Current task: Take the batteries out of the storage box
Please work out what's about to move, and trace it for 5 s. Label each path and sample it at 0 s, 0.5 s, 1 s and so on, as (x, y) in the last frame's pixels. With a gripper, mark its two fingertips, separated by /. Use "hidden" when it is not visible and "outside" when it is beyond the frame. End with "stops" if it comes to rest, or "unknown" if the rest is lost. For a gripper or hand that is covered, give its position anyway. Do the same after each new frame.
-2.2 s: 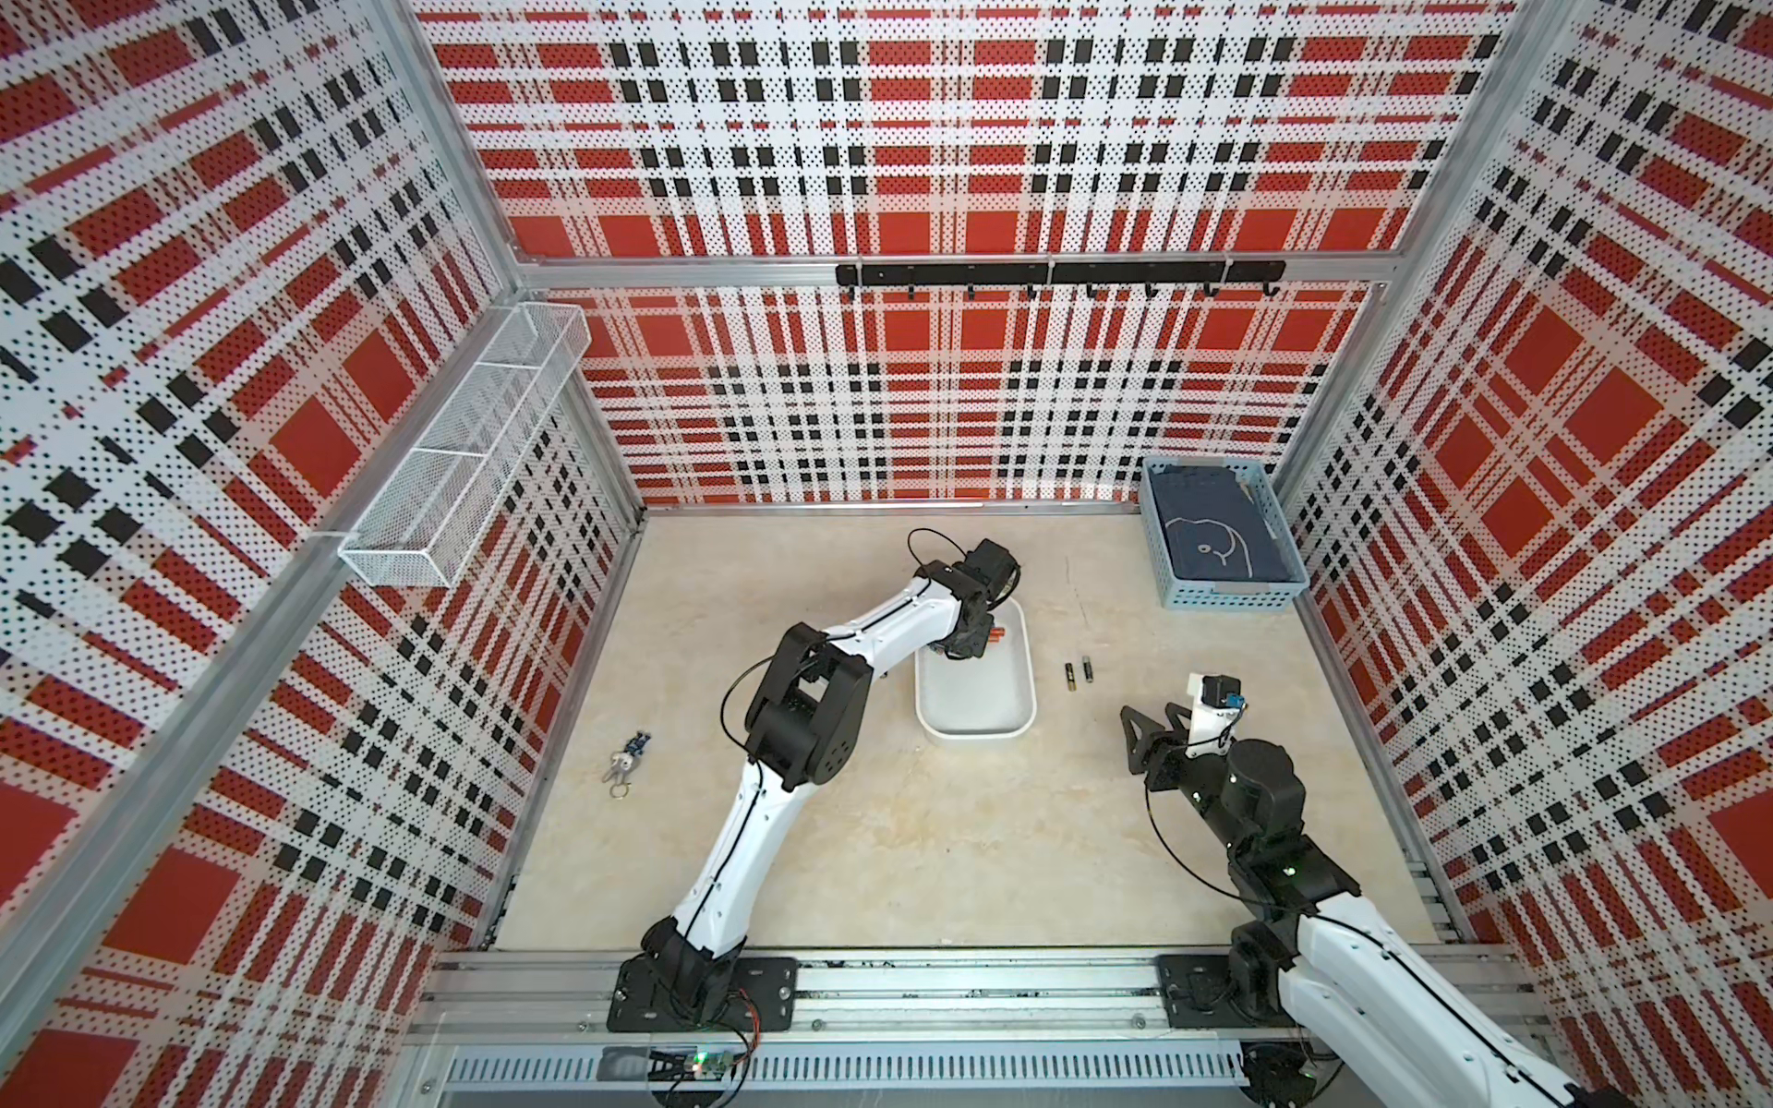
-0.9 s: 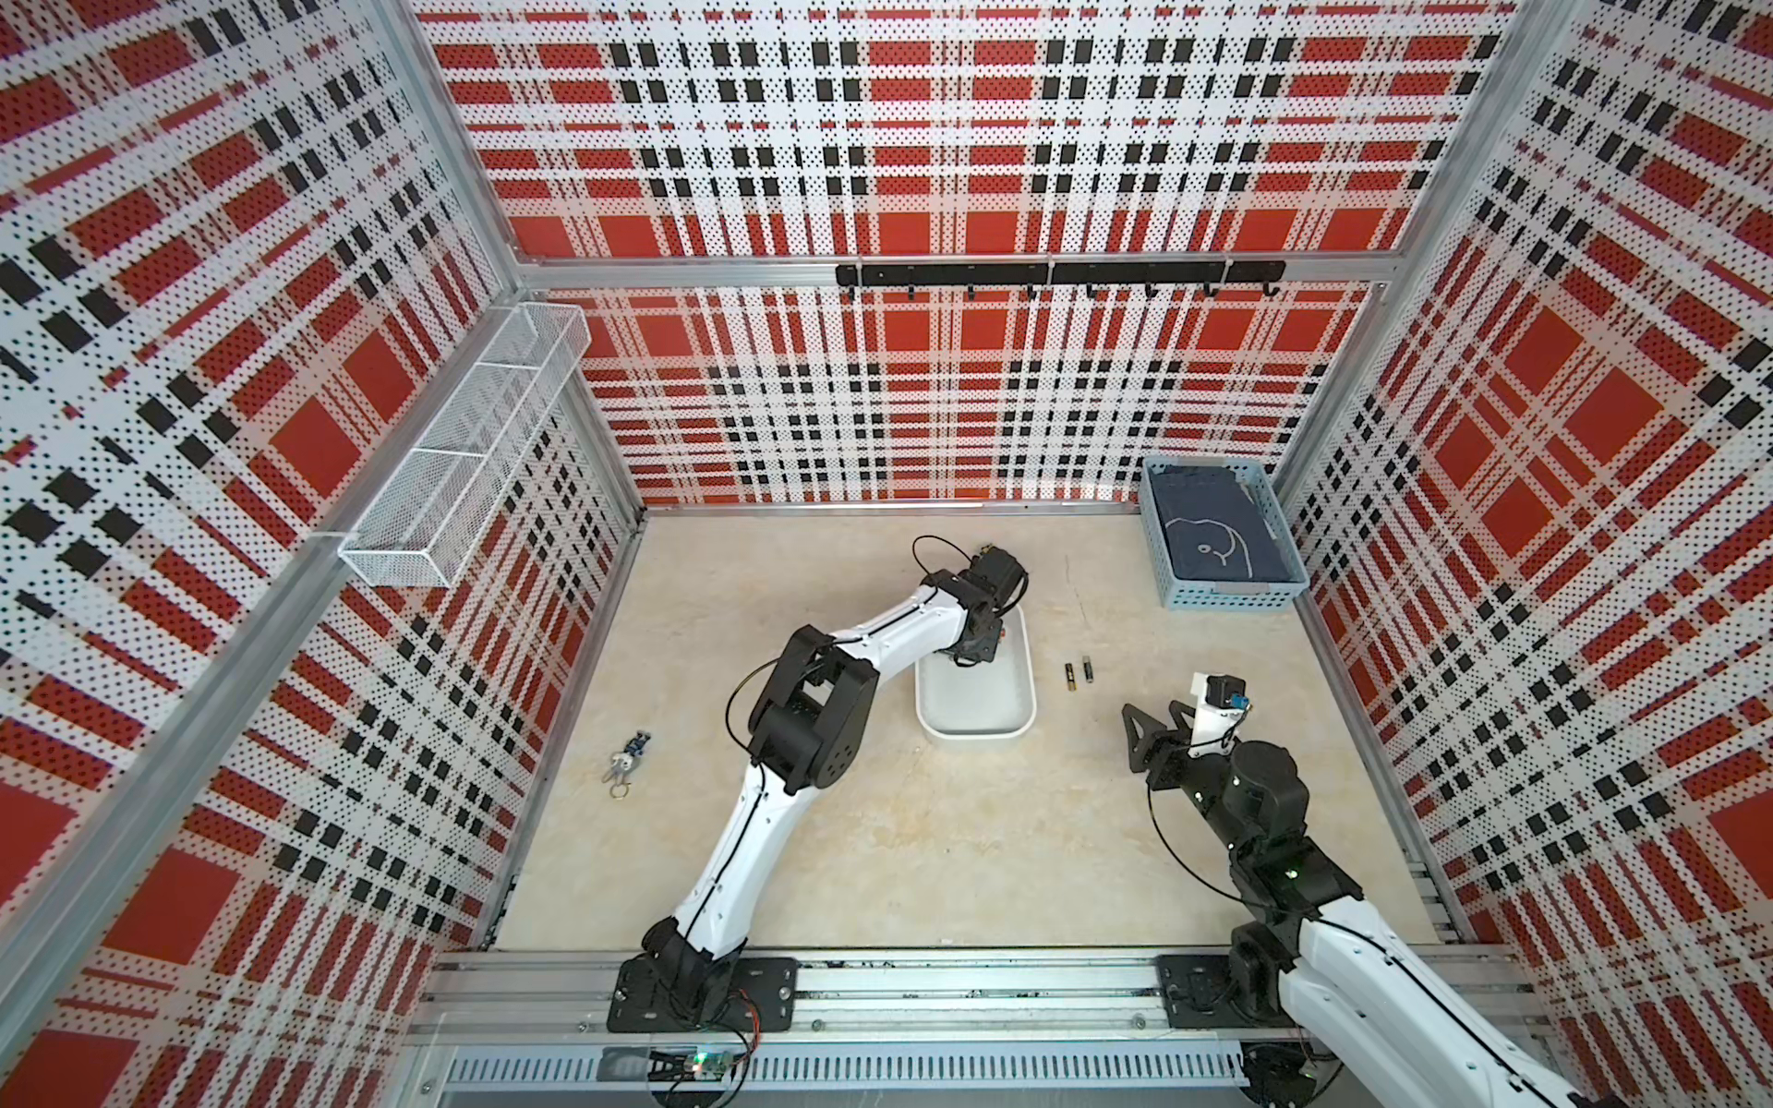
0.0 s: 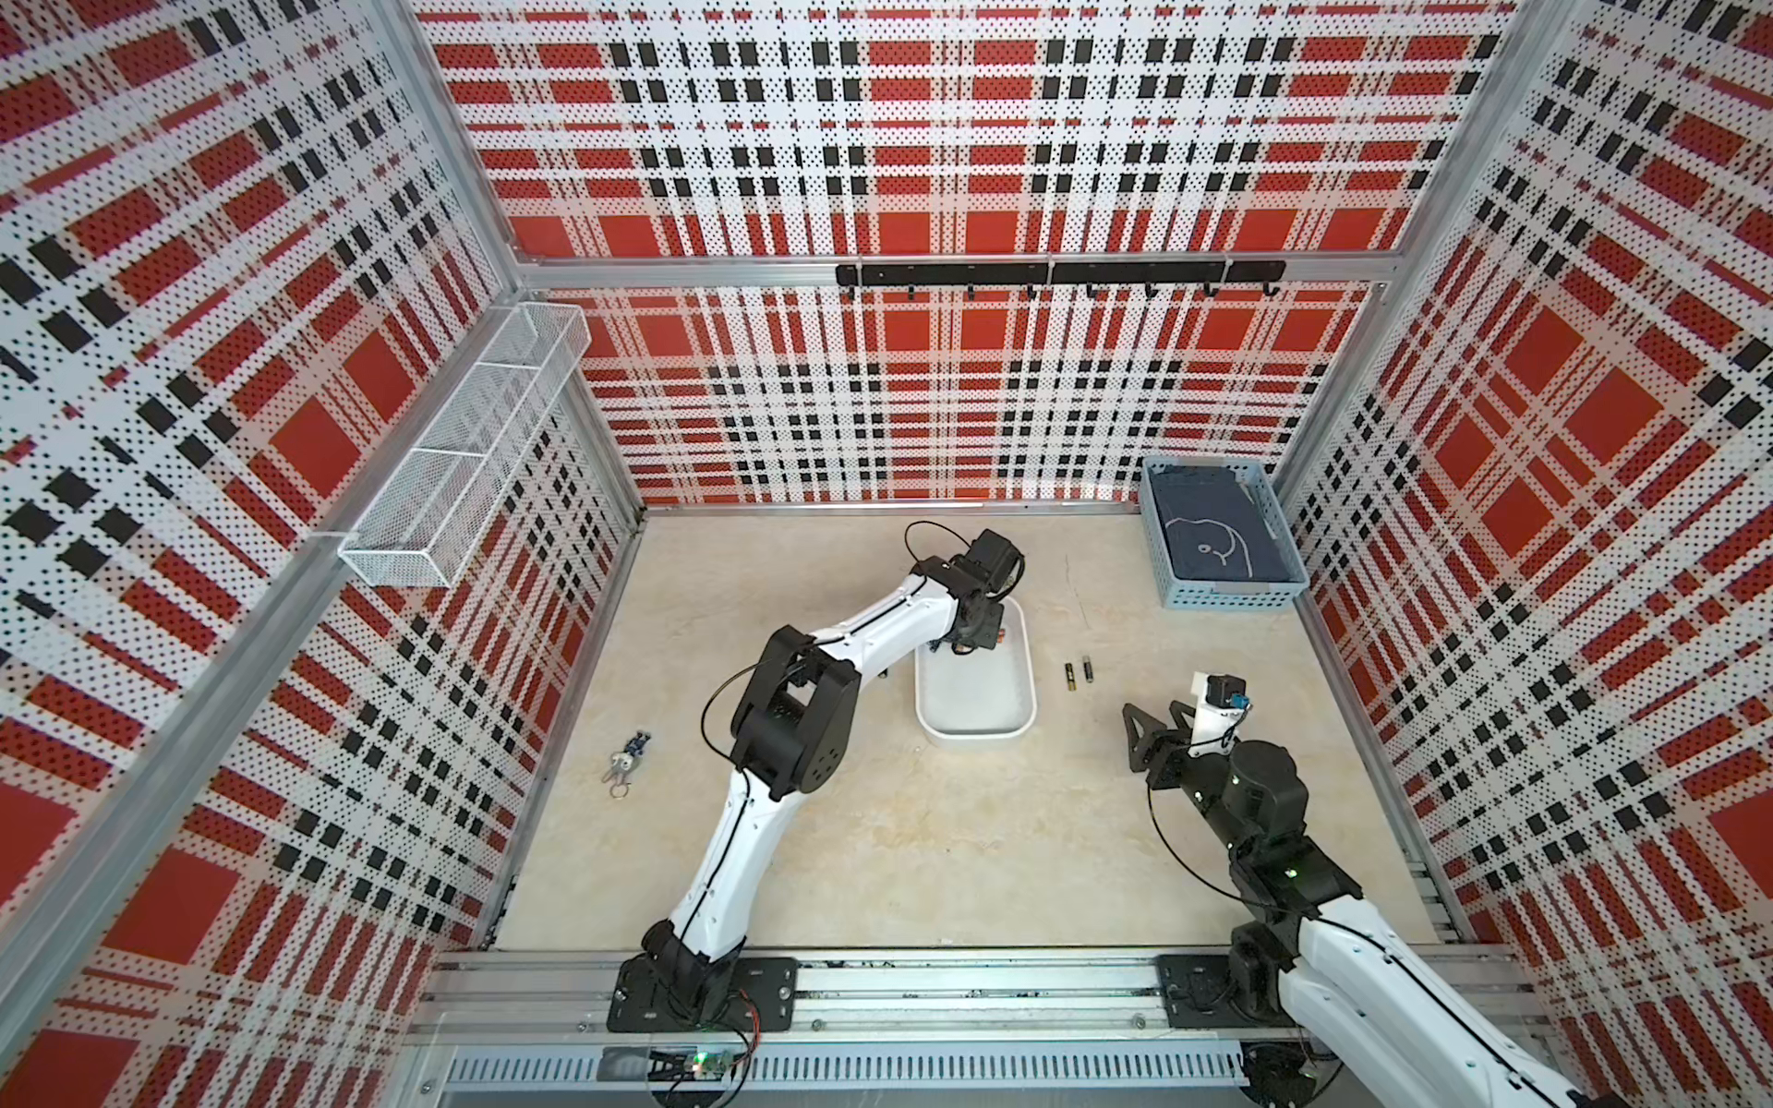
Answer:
robot's left gripper: (963, 629)/(969, 630) (887, 605)/(893, 606) (826, 653)/(832, 653) (834, 660)/(840, 660) (837, 657)/(853, 657) (834, 613)/(853, 613) (809, 638)/(834, 635) (836, 637)/(860, 636) (848, 631)/(872, 631) stops
robot's right gripper: (1126, 709)/(1171, 706) (1126, 709)/(1171, 707) (1124, 710)/(1170, 708) (1125, 710)/(1170, 708) (1070, 667)/(1110, 661) (972, 632)/(1006, 635) (928, 619)/(960, 621) (932, 634)/(960, 633) (931, 643)/(955, 642) (954, 650)/(962, 650) (957, 647)/(964, 646)

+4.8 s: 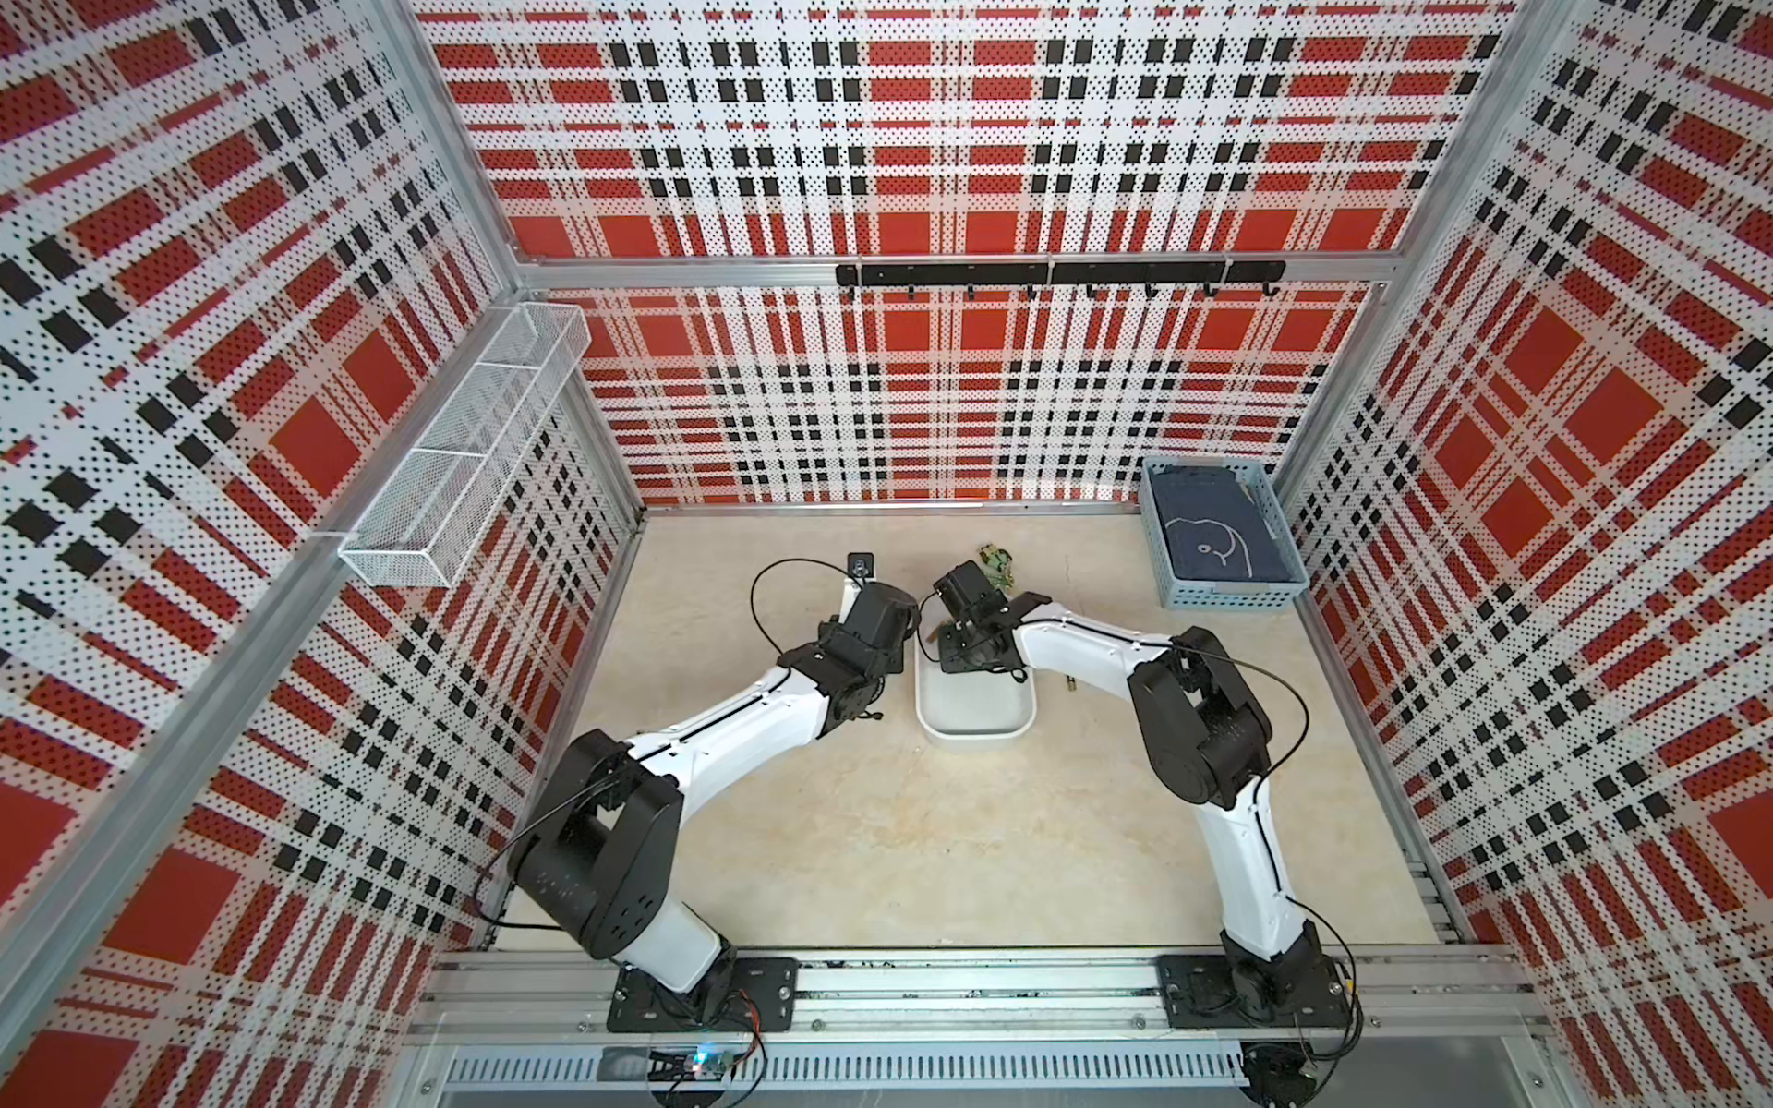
robot's left gripper: (853, 627)/(877, 626) (853, 627)/(876, 626) (853, 626)/(876, 626) (860, 621)/(884, 620) (871, 615)/(894, 614) (871, 615)/(894, 615) (872, 610)/(895, 610) (959, 594)/(982, 599) (959, 611)/(978, 616) (935, 616)/(954, 621) (931, 628)/(948, 633)
robot's right gripper: (956, 653)/(963, 652) (958, 642)/(964, 642) (965, 637)/(971, 637) (1045, 626)/(1051, 626) (1118, 663)/(1125, 663) (1106, 668)/(1116, 667) (1104, 664)/(1126, 663) (1127, 667)/(1153, 669) (1141, 715)/(1166, 715) stops

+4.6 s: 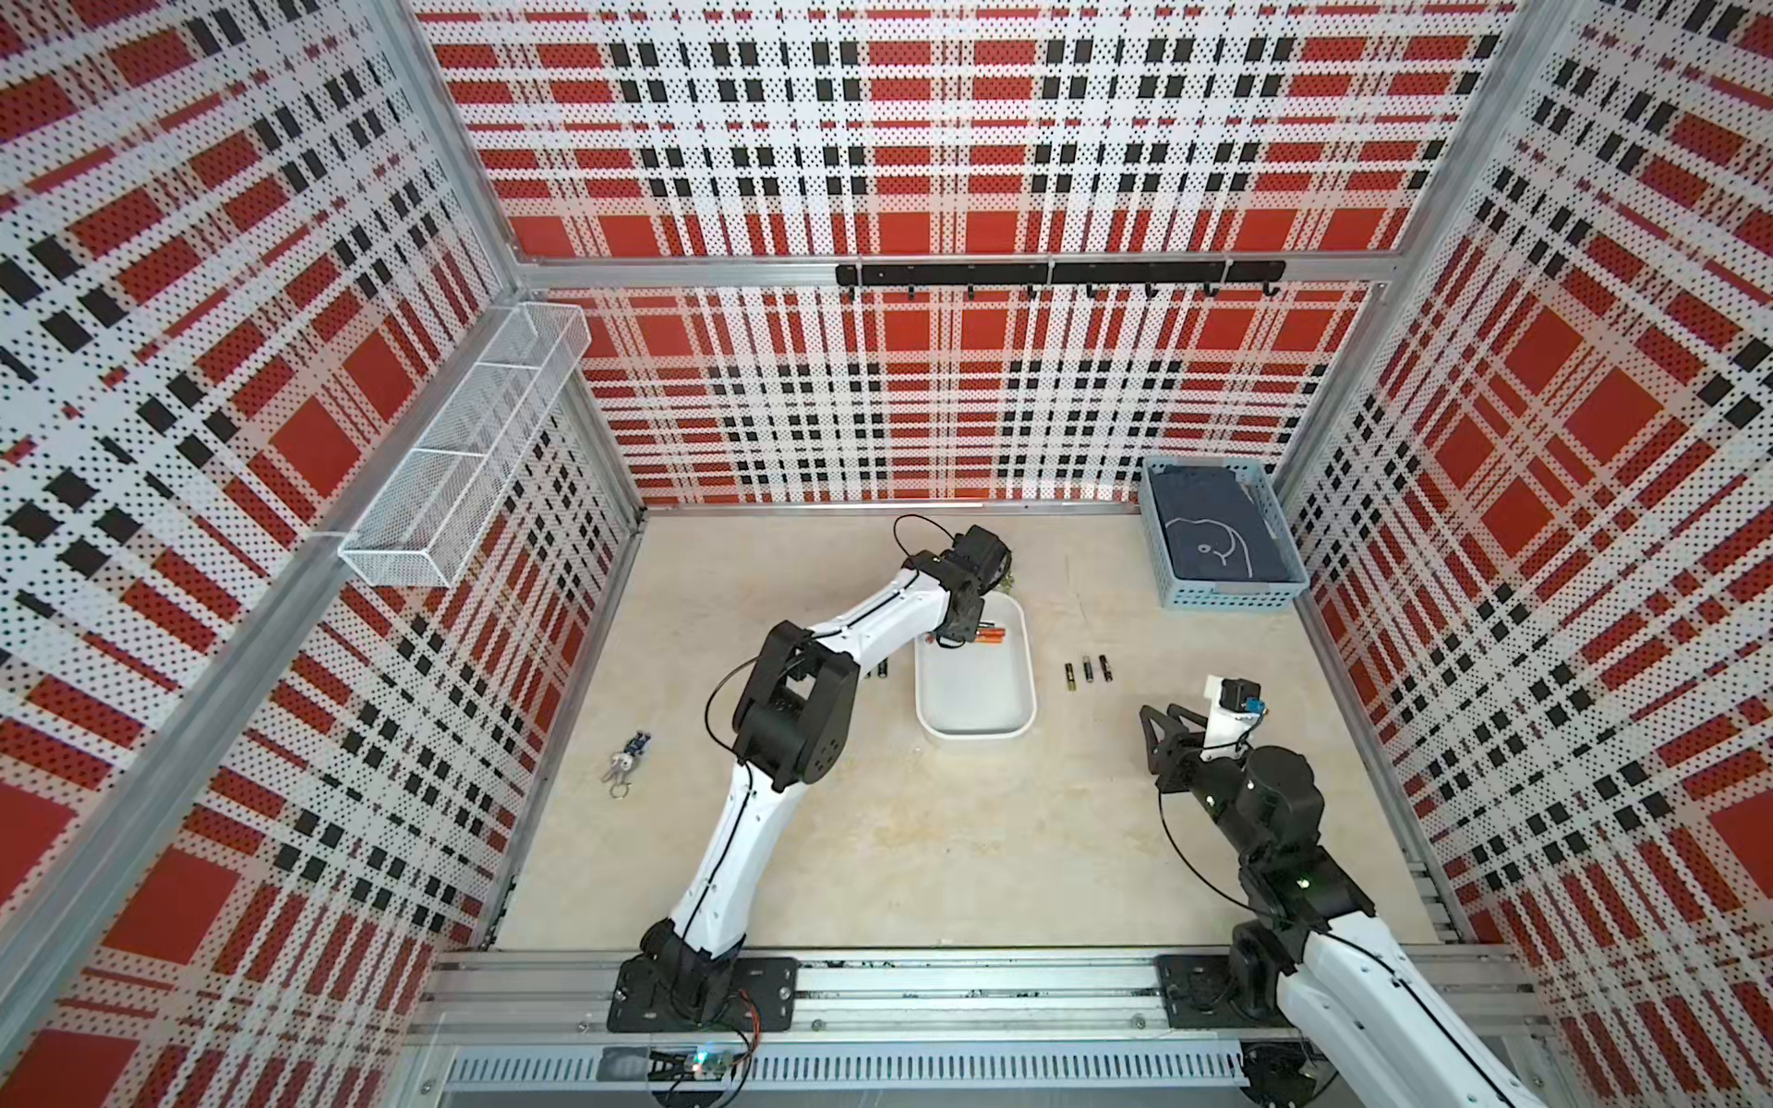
robot's left gripper: (932, 618)/(951, 623) (932, 629)/(947, 634) (938, 631)/(950, 635) (929, 617)/(944, 620) (927, 625)/(943, 629) (940, 635)/(954, 638) (939, 634)/(950, 635) (940, 634)/(946, 635) (881, 597)/(887, 597) (814, 712)/(820, 712) (876, 712)/(882, 712)

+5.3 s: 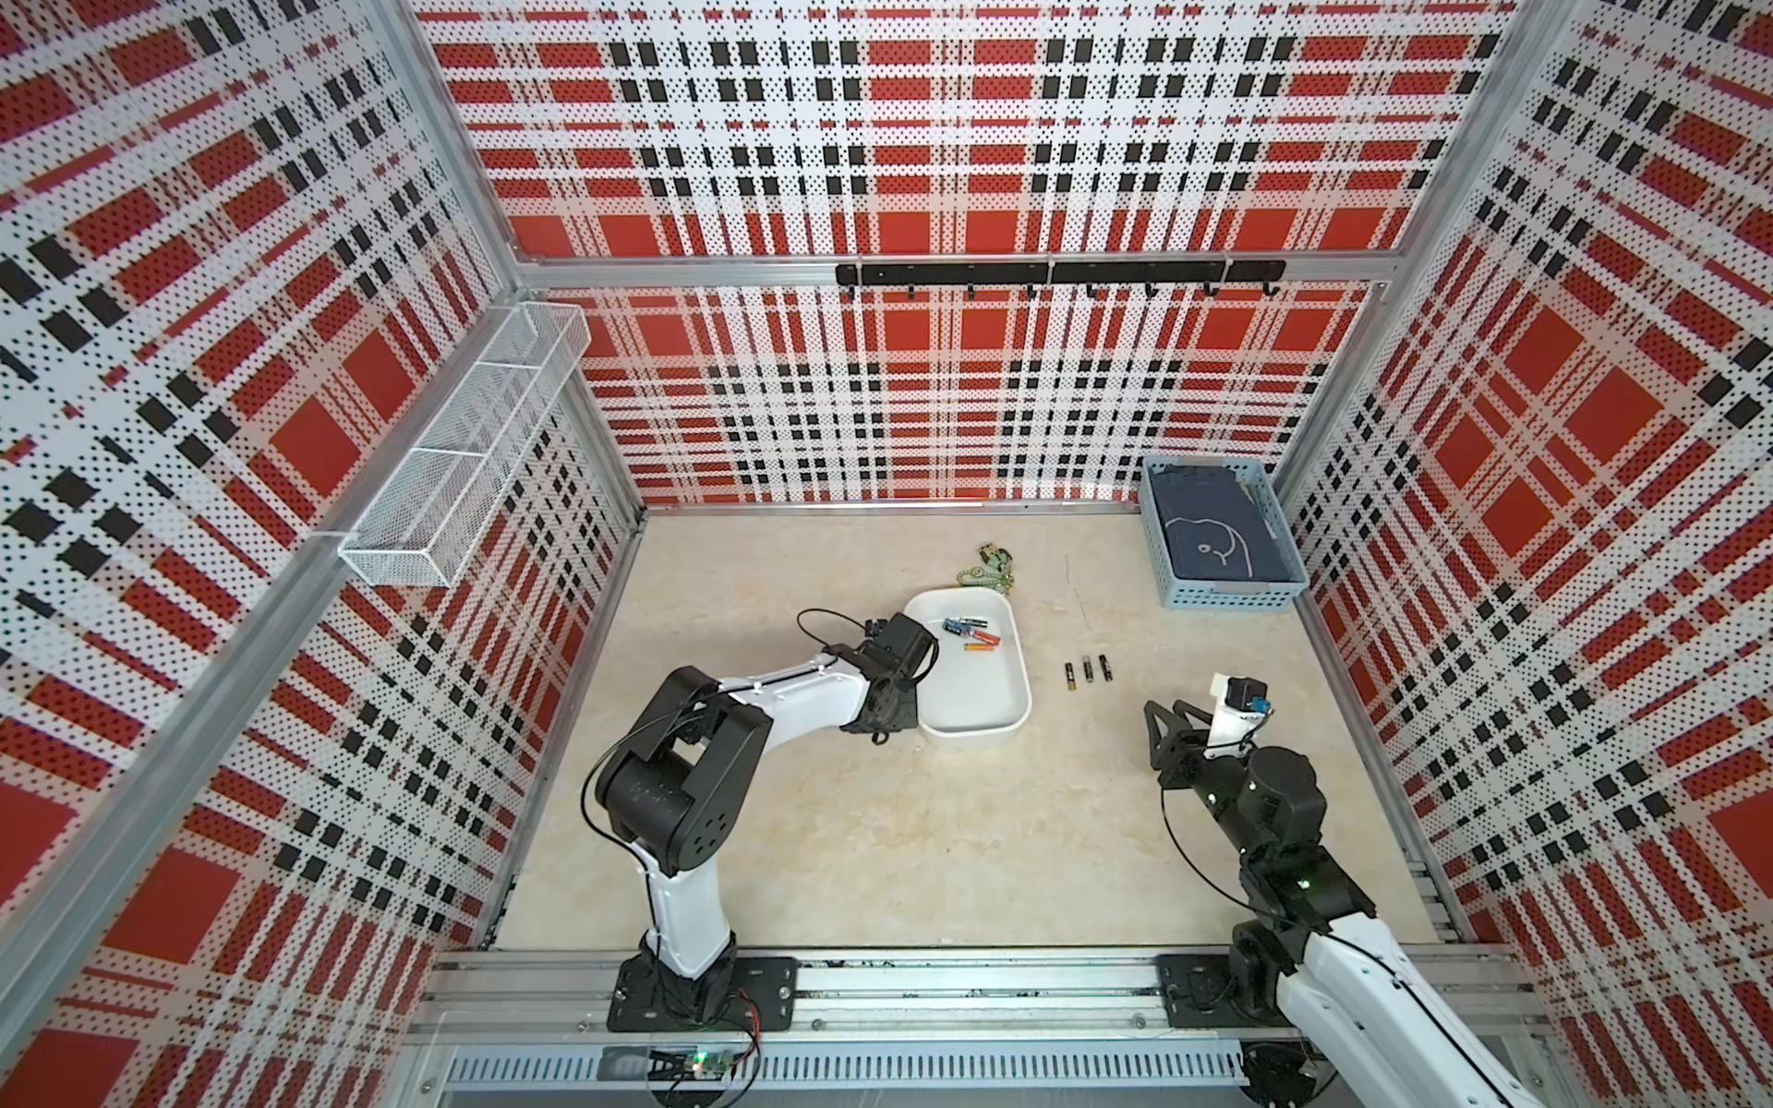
orange battery: (981, 645) (981, 645) hidden hidden hidden hidden hidden hidden (1141, 687) (1119, 709) (1094, 730)
robot's left gripper: (880, 715)/(888, 715) (887, 685)/(901, 683) (781, 651)/(810, 641) (779, 687)/(806, 677) (827, 686)/(854, 678) (869, 676)/(896, 671) (865, 649)/(891, 643) (898, 641)/(923, 638) (907, 651)/(917, 650) (910, 650)/(916, 650) (920, 661)/(925, 660)
robot's right gripper: (1147, 707)/(1175, 707) (1076, 634)/(1105, 628) (956, 635)/(974, 621) (962, 646)/(977, 629) (964, 659)/(976, 644) (960, 656)/(965, 651) (962, 617)/(969, 613) (1096, 607)/(1103, 606) (1143, 666)/(1151, 666) (1118, 708)/(1125, 708) (1083, 721)/(1091, 721)

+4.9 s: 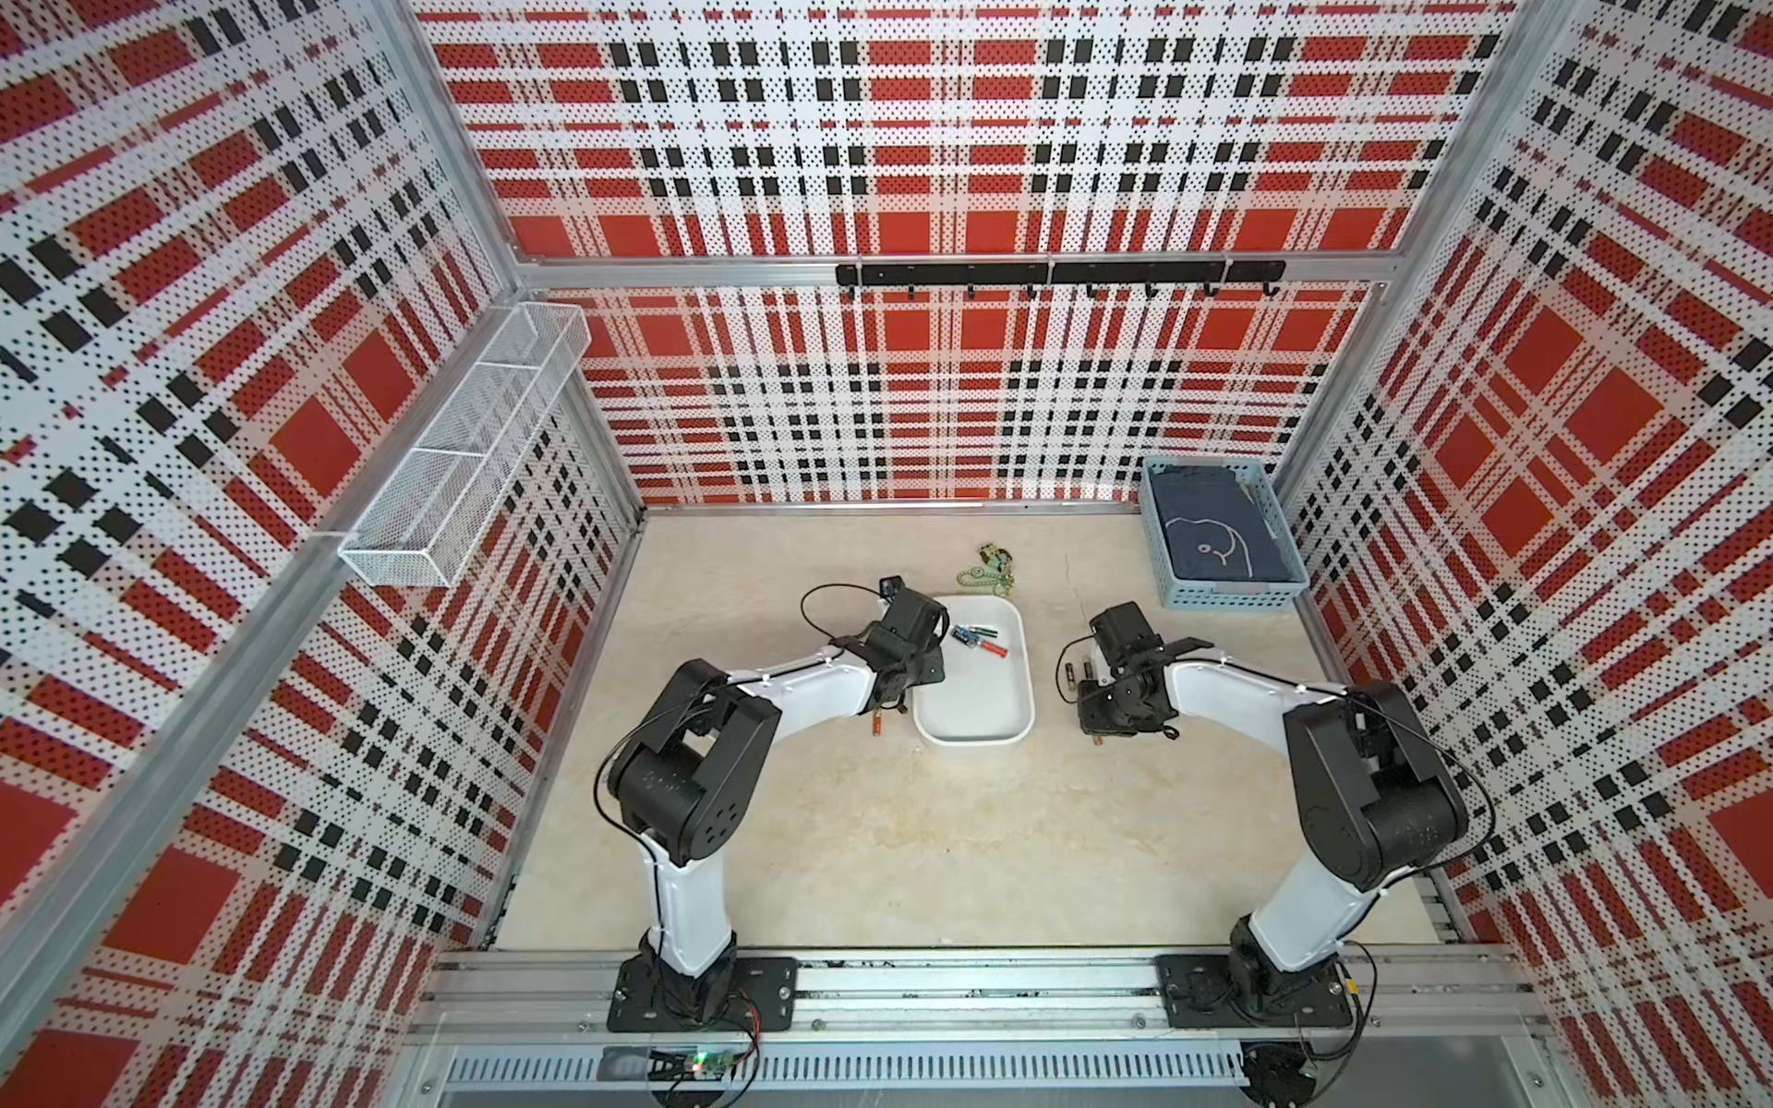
robot's left gripper: (917, 660)/(922, 659) (918, 667)/(929, 666) (905, 660)/(928, 657) (959, 598)/(983, 593) (975, 631)/(997, 626) (966, 628)/(983, 624) (955, 638)/(971, 634) (957, 636)/(972, 633) (962, 643)/(970, 642) (965, 643)/(970, 643) (971, 600)/(974, 600)
robot's right gripper: (1090, 722)/(1098, 723) (1074, 714)/(1081, 714) (1070, 711)/(1086, 712) (1105, 662)/(1133, 663) (1117, 711)/(1150, 707) stops

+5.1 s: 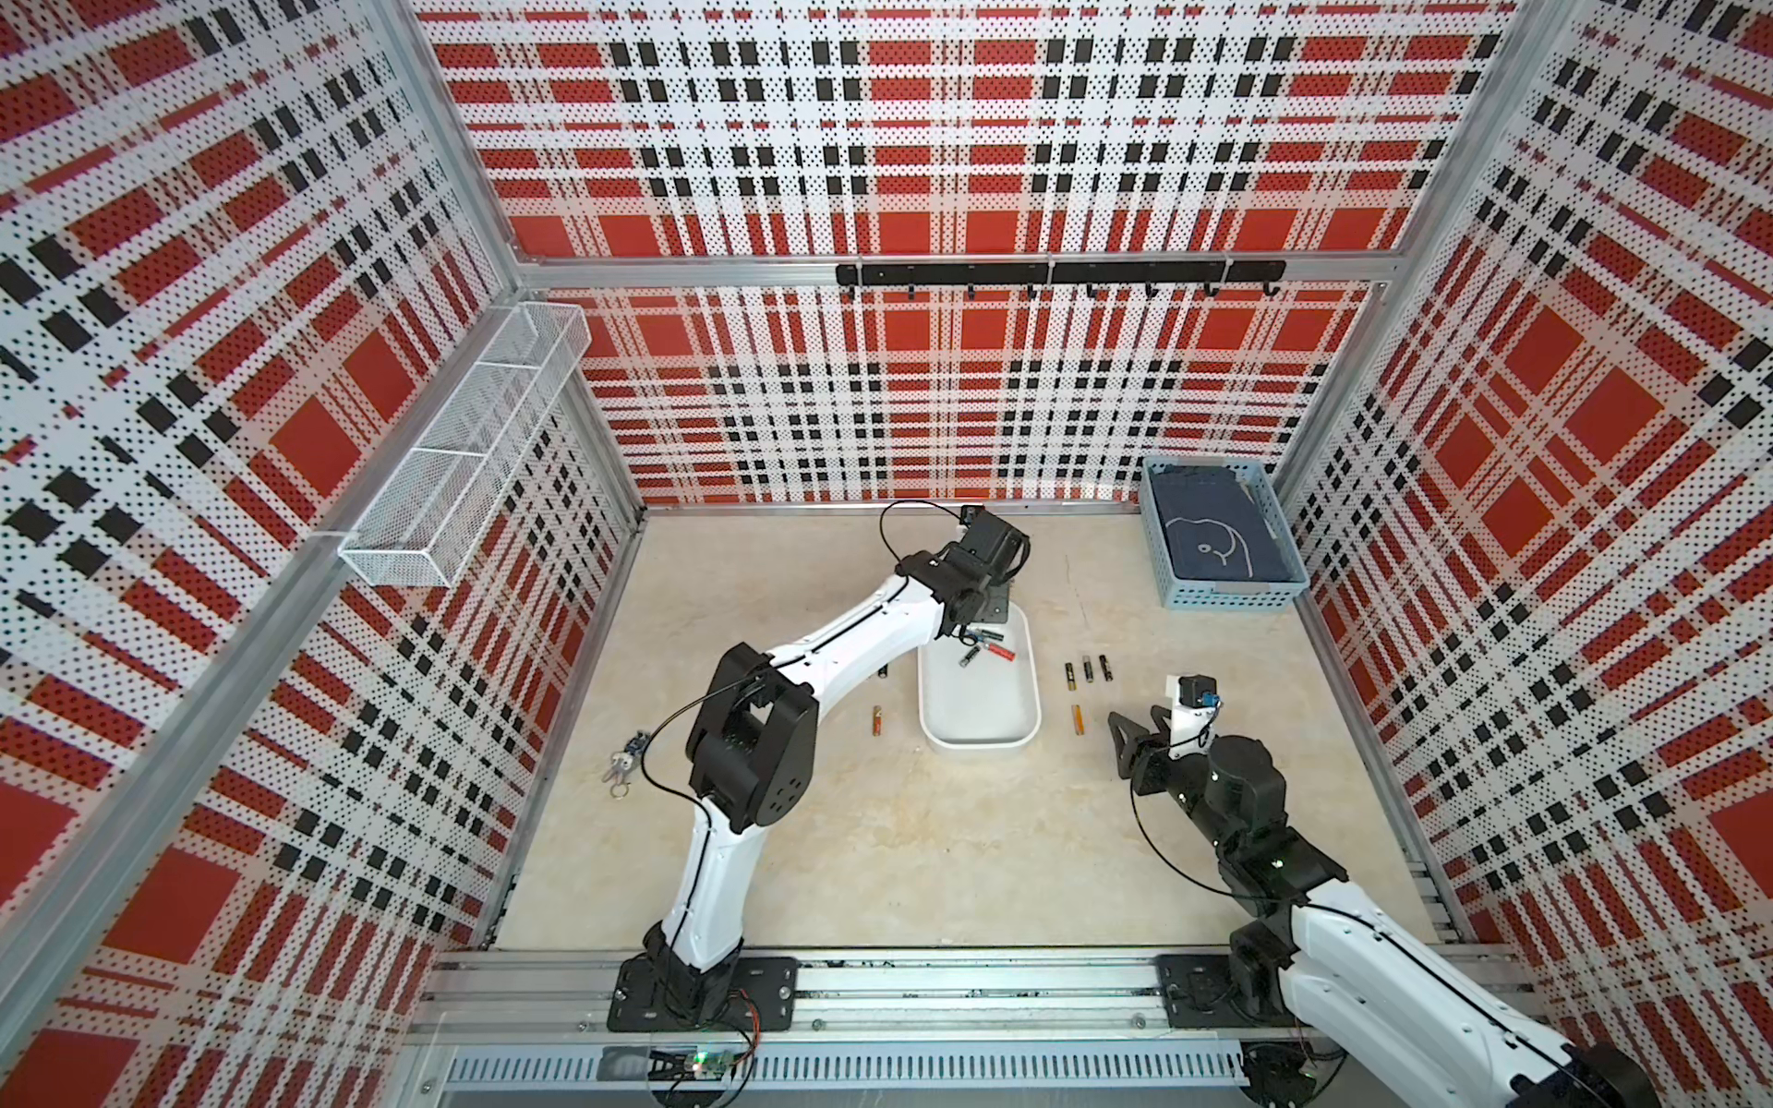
dark blue battery: (970, 654) hidden hidden hidden hidden hidden hidden hidden hidden hidden (856, 717)
robot's left gripper: (970, 597)/(983, 597) (971, 628)/(996, 637) (966, 639)/(989, 648) (969, 653)/(982, 658) (972, 653)/(976, 654) (912, 631)/(916, 632) (851, 703)/(856, 703) (856, 709)/(861, 709) (860, 711)/(868, 712) (853, 712)/(870, 712) (847, 669)/(865, 668)
robot's right gripper: (1111, 717)/(1152, 711) (1111, 716)/(1152, 711) (1110, 717)/(1152, 711) (1110, 717)/(1152, 711) (1111, 717)/(1152, 711) (1088, 693)/(1128, 683) (977, 629)/(1007, 613) (984, 643)/(1010, 628) stops

